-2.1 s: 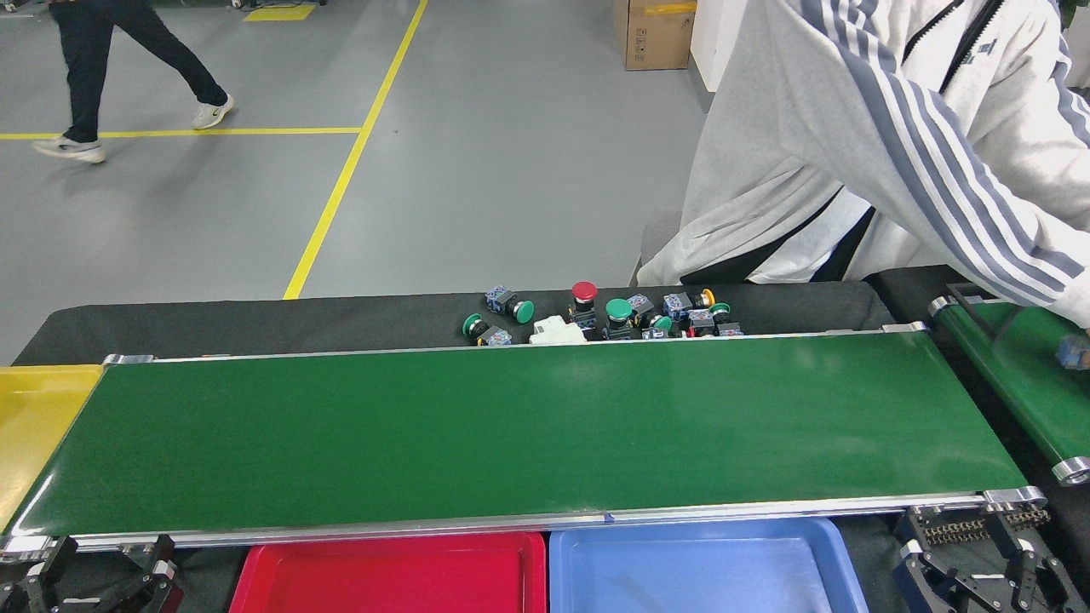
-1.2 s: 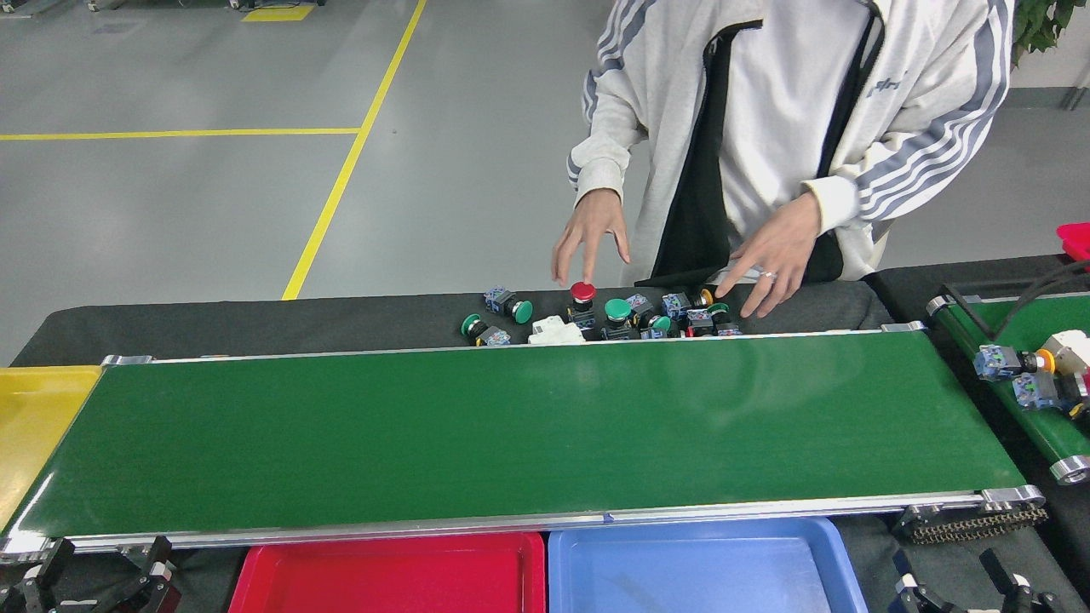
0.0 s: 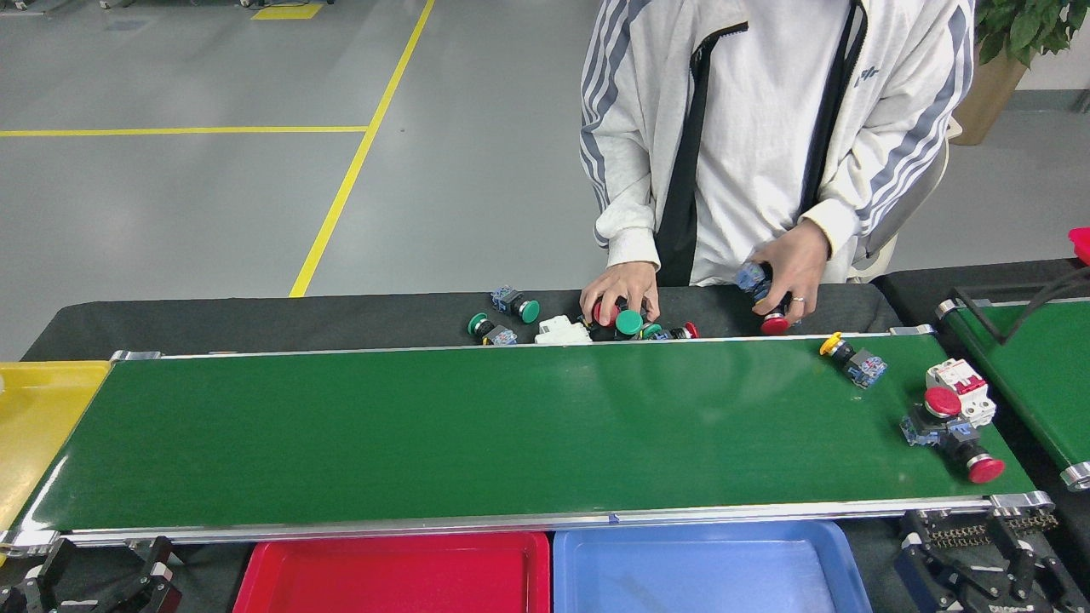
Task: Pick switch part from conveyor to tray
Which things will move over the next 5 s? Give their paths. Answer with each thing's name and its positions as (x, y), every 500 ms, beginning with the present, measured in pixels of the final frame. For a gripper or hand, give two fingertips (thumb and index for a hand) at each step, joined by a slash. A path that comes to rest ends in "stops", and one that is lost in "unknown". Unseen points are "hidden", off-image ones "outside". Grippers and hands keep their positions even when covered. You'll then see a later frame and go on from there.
small yellow push button: (853, 359) (818, 361) (787, 361) (757, 363) (721, 363) (687, 363) (654, 365) (622, 367) (585, 368) (555, 368) (527, 368)
red mushroom push button: (930, 417) (891, 419) (857, 419) (823, 421) (776, 421) (704, 432) (535, 507) (453, 570) (439, 565) stops
red mushroom push button: (971, 453) (932, 453) (886, 450) (855, 451) (803, 437) (733, 447) (574, 518) hidden hidden hidden hidden
white circuit breaker: (961, 393) (931, 395) (900, 397) (868, 398) (828, 397) (791, 397) (756, 401) (722, 402) (682, 402) (651, 402) (621, 403)
red mushroom push button: (765, 301) (1081, 243) hidden (1079, 385) (1036, 407) (959, 441) (921, 443) (886, 444) (845, 443) (814, 446) (783, 448)
red mushroom push button: (603, 317) (644, 262) hidden hidden (1066, 390) (1006, 418) (967, 436) (932, 437) (891, 436) (862, 439) (830, 441)
yellow mushroom push button: (770, 286) (1081, 250) hidden (1070, 351) (1025, 356) (973, 368) (937, 384) (904, 386) (864, 385) (836, 387) (806, 388)
small green push button: hidden hidden hidden hidden (1074, 368) (1044, 393) (990, 421) (954, 422) (914, 421) (884, 424) (852, 427)
green mushroom push button: (630, 318) (671, 271) hidden (738, 249) (582, 298) (594, 264) hidden hidden (997, 351) (919, 363) (895, 366)
wide white circuit breaker: (562, 334) (562, 334) (562, 334) (562, 334) (569, 326) (682, 302) (1080, 320) hidden (1027, 391) (988, 407) (956, 416)
small red push button: (673, 334) (673, 334) (673, 334) (673, 334) (677, 324) (691, 288) hidden hidden (1067, 366) (1036, 373) (989, 390)
green push button: (492, 332) (492, 332) (492, 332) (492, 332) (494, 332) (492, 332) (493, 332) (491, 331) (493, 330) (659, 270) hidden
green mushroom push button: (645, 332) (615, 329) (615, 329) (615, 329) (614, 329) (613, 329) (614, 329) (612, 329) (610, 326) (655, 266) hidden
green mushroom push button: (514, 305) (514, 305) (514, 305) (514, 305) (514, 305) (514, 305) (515, 305) (513, 305) (512, 305) (621, 271) (1080, 257)
grey office chair: (817, 213) (791, 221) (767, 221) (776, 221) (826, 208) stops
human hand on the left: (652, 318)/(632, 318) (702, 274)/(668, 283) (1084, 365)/(1064, 394) (758, 250)/(727, 266) (594, 296)/(564, 315) (697, 278)/(668, 309) (1079, 315)/(1088, 335) (873, 337)/(863, 365) (521, 295)/(485, 329) (646, 249)/(619, 295) (1073, 241)/(1088, 306)
human hand on the right: (751, 261)/(756, 310) (1059, 242)/(1080, 259) outside (874, 202)/(865, 231) (673, 291)/(658, 330) (758, 261)/(762, 297) (1065, 223)/(1085, 243) (916, 253)/(914, 267) (650, 280)/(619, 285) (674, 256)/(677, 269) (1050, 218)/(1083, 238)
robot's left gripper: (74, 543)/(163, 542) (75, 543)/(165, 541) (74, 542)/(164, 541) (74, 543)/(164, 542) (72, 536)/(161, 535) (71, 537)/(159, 535) (68, 537)/(157, 535) (69, 541)/(158, 539) (91, 547)/(177, 549) (120, 526)/(203, 532) (121, 528)/(204, 534)
robot's right gripper: (993, 520)/(912, 514) (995, 476)/(915, 472) (923, 467)/(852, 471) (868, 436)/(802, 447) (792, 419)/(747, 429) (731, 422)/(731, 422) (563, 474)/(523, 540) (560, 476)/(510, 536) (809, 539)/(731, 537) (723, 401)/(652, 411) (655, 405)/(594, 416)

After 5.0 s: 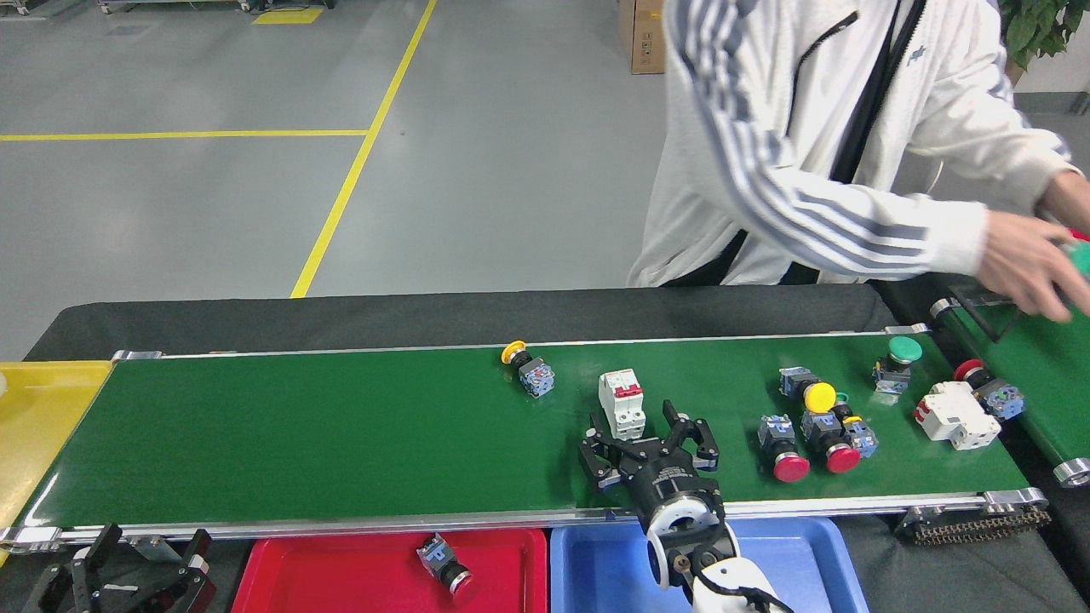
small yellow push button: (528, 368) (499, 370) (447, 375) (410, 377) (377, 379) (353, 380) (341, 381) (353, 521) (358, 598) (358, 611) (360, 611)
white circuit breaker: (622, 404) (597, 402) (665, 496) (697, 582) hidden hidden hidden hidden hidden hidden hidden
red mushroom push button: (783, 448) (749, 449) (694, 444) (654, 447) (618, 449) (587, 447) (565, 438) (555, 421) (487, 456) (442, 587) (435, 610)
red mushroom push button: (831, 441) (797, 443) (741, 438) (702, 438) (665, 441) (631, 433) (602, 408) (573, 392) (540, 395) (506, 395) (464, 398)
yellow mushroom push button: (807, 388) (776, 390) (721, 385) (684, 386) (650, 388) (617, 385) (585, 372) (551, 354) (522, 356) (489, 356) (449, 359)
small green push button: (853, 427) (821, 427) (764, 422) (726, 423) (690, 425) (658, 417) (632, 396) (607, 387) (578, 390) (545, 392) (504, 394)
green mushroom push button: (896, 366) (868, 368) (811, 359) (775, 360) (742, 362) (712, 364) (686, 366) (663, 370) (634, 371) (602, 373) (560, 375)
wide white circuit breaker: (957, 415) (924, 417) (867, 409) (829, 409) (796, 411) (765, 413) (736, 417) (713, 423) (682, 426) (648, 427) (605, 427)
small red push button: (990, 390) (965, 405) (905, 395) (867, 396) (835, 398) (805, 401) (778, 405) (755, 411) (726, 414) (692, 415) (650, 416)
green push button: hidden (1074, 395) (1007, 390) (932, 414) (900, 420) (869, 424) (842, 428) (820, 436) (789, 439) (755, 441) (712, 441)
green mushroom push button: hidden (1083, 373) (1028, 370) (952, 392) (918, 397) (889, 402) (863, 406) (842, 414) (813, 419) (780, 419) (737, 420)
green mushroom push button: (1080, 257) hidden hidden (1062, 400) (1018, 410) (973, 423) (947, 434) (927, 447) (898, 451) (865, 453) (821, 452)
grey office chair: (826, 208) (825, 208) (809, 201) (804, 196) (804, 196) (808, 196) (817, 197) (853, 204) (871, 204) stops
human hand on the left: (1073, 240)/(1088, 306) (1064, 262)/(1080, 300) (825, 202)/(837, 226) (737, 197)/(741, 217) (756, 210)/(753, 228) (845, 167)/(848, 184) (922, 136)/(934, 158) (962, 139)/(965, 167) (1001, 129)/(1001, 163) (1025, 124)/(1025, 156) (1021, 120)/(1021, 152)
human hand on the right: (1049, 218)/(1083, 238) (1074, 207)/(1084, 217) (947, 39)/(969, 39) outside outside outside outside (913, 89)/(933, 95) outside outside outside
robot's left gripper: (121, 528)/(204, 534) (121, 525)/(203, 530) (228, 462)/(302, 474) (327, 385)/(394, 391) (330, 391)/(395, 395) (326, 379)/(389, 381) (344, 376)/(347, 376) (344, 529)/(376, 553) (252, 570)/(318, 602) (152, 571)/(234, 569) (274, 454)/(349, 476)
robot's right gripper: (658, 405)/(595, 417) (595, 404)/(595, 405) (698, 494)/(646, 546) (750, 480)/(682, 499) (714, 483)/(640, 488) (632, 460)/(563, 474) (618, 433)/(552, 448) (575, 427)/(574, 428) (513, 468)/(459, 506) (519, 477)/(450, 524) (748, 502)/(668, 496)

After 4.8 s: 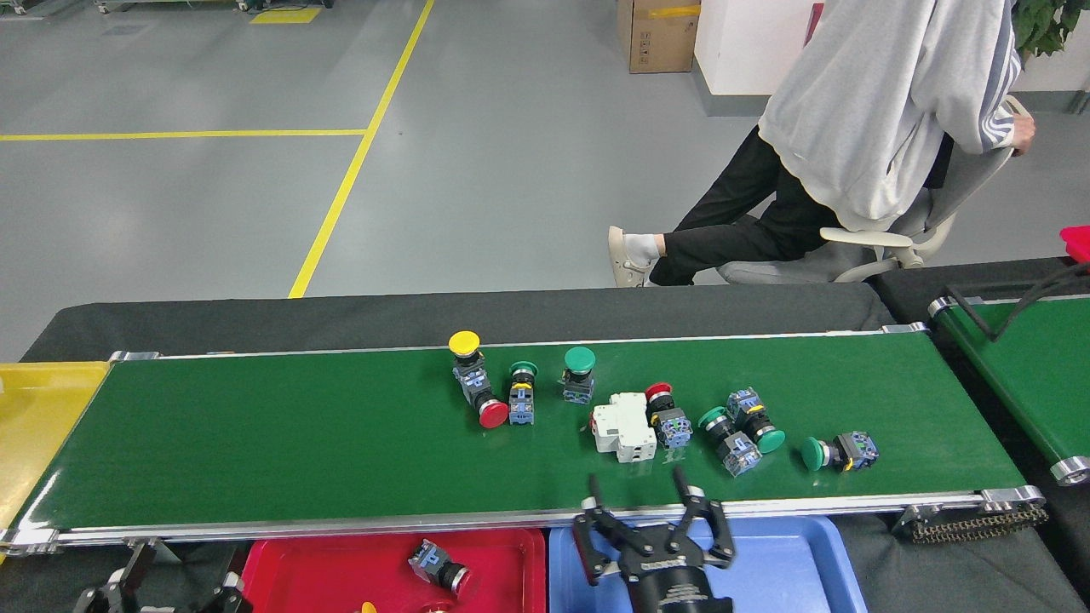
red mushroom push button: (482, 397) (440, 400) (408, 401) (377, 402) (354, 394) (338, 388) (340, 402) (391, 516) (381, 574) (359, 587) (355, 591)
yellow mushroom push button: (467, 358) (425, 361) (394, 362) (363, 363) (330, 362) (304, 362) (273, 364) (238, 367) (203, 370) (165, 374) (128, 376)
small green push button: (521, 393) (481, 395) (450, 396) (418, 398) (387, 396) (366, 393) (365, 414) (416, 539) (425, 596) (417, 598) (414, 599)
green mushroom push button: (577, 375) (537, 376) (505, 378) (473, 378) (441, 379) (411, 380) (403, 395) (397, 396) (369, 394) (330, 396) (294, 400)
wide white circuit breaker: (623, 427) (581, 427) (548, 429) (515, 430) (479, 431) (447, 432) (428, 437) (400, 442) (362, 446) (322, 449) (283, 452)
small red push button: (668, 415) (626, 417) (593, 417) (561, 418) (526, 419) (495, 419) (471, 422) (440, 426) (404, 430) (364, 433) (327, 436)
green push button: (731, 441) (687, 441) (652, 442) (632, 432) (608, 416) (568, 404) (456, 521) hidden hidden hidden hidden
green mushroom push button: (756, 421) (713, 419) (680, 420) (660, 417) (635, 412) (595, 401) (490, 522) hidden (504, 611) stops
green mushroom push button: (840, 453) (796, 451) (762, 453) (741, 449) (718, 437) (689, 433) (655, 434) (619, 435) (584, 439) (545, 442) (509, 444)
grey office chair: (877, 204) (871, 201) (879, 200) (890, 198) (896, 198) (898, 196) (892, 196) (894, 196) (894, 194) (890, 188) (892, 184)
human hand on the left: (1025, 123)/(1025, 155) (1017, 116)/(1016, 148) (1035, 122)/(1031, 152) (1053, 122)/(1046, 152) (1063, 122)/(1056, 153) (1059, 116)/(1052, 147) (1046, 111)/(1041, 140) (1058, 118)/(1051, 145) (1054, 111)/(1047, 142) (974, 132)/(975, 155) (734, 164)/(720, 185)
robot's left gripper: (165, 537)/(247, 542) (344, 440)/(411, 460) (354, 417)/(419, 432) (354, 408)/(418, 420) (348, 391)/(411, 398) (354, 388)/(373, 389) (357, 394)/(366, 395) (414, 551)/(438, 573) (319, 558)/(383, 599) (170, 563)/(256, 563) (225, 486)/(301, 486)
robot's right gripper: (688, 477)/(610, 483) (749, 481)/(671, 475) (698, 454)/(626, 455) (687, 434)/(617, 435) (651, 413)/(607, 416) (597, 395)/(591, 396) (458, 513)/(402, 588) (603, 466)/(538, 507) (892, 482)/(808, 471) (940, 489)/(856, 482) (938, 492)/(855, 486)

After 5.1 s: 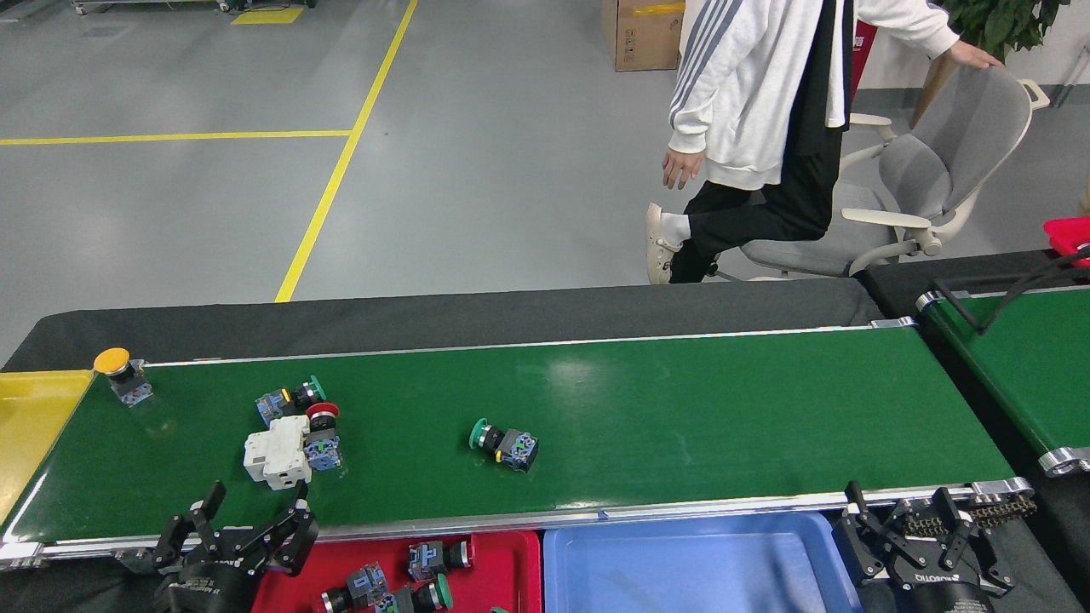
yellow mushroom push button: (123, 376) (89, 379) (48, 397) (36, 407) stops
green mushroom push button: (290, 400) (251, 392) (226, 395) (193, 399) (153, 404) (120, 404) (92, 404) (41, 417) (2, 436) stops
wide white circuit breaker: (278, 453) (226, 443) (233, 440) (394, 456) (624, 571) (636, 598) stops
small red push button: (322, 436) (282, 417) (275, 419) (304, 416) (262, 419) (227, 422) (198, 421) (160, 424) (126, 426) (93, 427) (53, 435)
green mushroom push button: (504, 444) (466, 446) (435, 448) (399, 453) (357, 453) (320, 455) (289, 455) (249, 458) (223, 461) (223, 459) (312, 516)
grey office chair: (892, 184) (882, 182) (877, 182) (880, 182) (875, 182) (872, 188) (856, 203) (812, 220) (797, 226) stops
human hand on the left: (698, 169)/(681, 189) (692, 155)/(682, 167) (655, 159)/(649, 172) (623, 175)/(619, 189) (610, 157)/(605, 176) (640, 123)/(634, 139) (649, 121)/(644, 137) (612, 115)/(609, 132) (582, 112)/(580, 129) (594, 111)/(591, 127) (607, 109)/(604, 124)
human hand on the right: (978, 66)/(1003, 65) (800, 116)/(817, 119) outside (787, 125)/(803, 131) (1004, 69)/(1029, 58) (991, 101)/(1018, 106) (977, 121)/(1002, 127) (917, 155)/(938, 164) (891, 170)/(907, 175) stops
robot's left gripper: (226, 481)/(302, 480) (203, 448)/(252, 444) (226, 445)/(240, 443) (390, 457)/(403, 462) (580, 550)/outside (343, 500)/(416, 512) (135, 567)/(221, 560) (180, 465)/(256, 469) (187, 458)/(257, 459) (219, 438)/(223, 437) (281, 518)/(339, 548)

